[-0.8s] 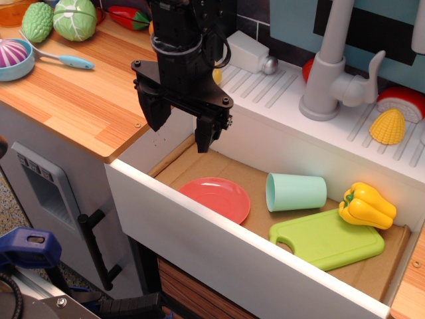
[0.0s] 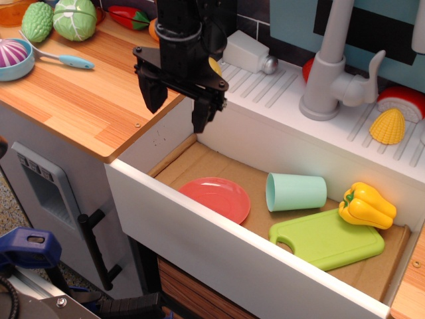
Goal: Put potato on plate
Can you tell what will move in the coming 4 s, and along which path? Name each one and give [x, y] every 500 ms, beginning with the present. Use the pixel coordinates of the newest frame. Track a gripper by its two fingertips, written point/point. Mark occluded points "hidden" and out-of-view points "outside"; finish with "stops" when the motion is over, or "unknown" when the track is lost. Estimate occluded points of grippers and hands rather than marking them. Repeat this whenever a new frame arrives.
yellow potato: [209, 72] [209, 72] [209, 72] [209, 72] [209, 72] [209, 72] [210, 73] [207, 101] [202, 147]
black robot gripper: [153, 112]/[198, 132] [155, 89]/[197, 107] [163, 72]/[201, 89] [169, 70]/[205, 87] [177, 60]/[211, 78] [186, 66]/[216, 81] [194, 72]/[220, 84] [194, 103]/[220, 113] [188, 150]/[218, 159]

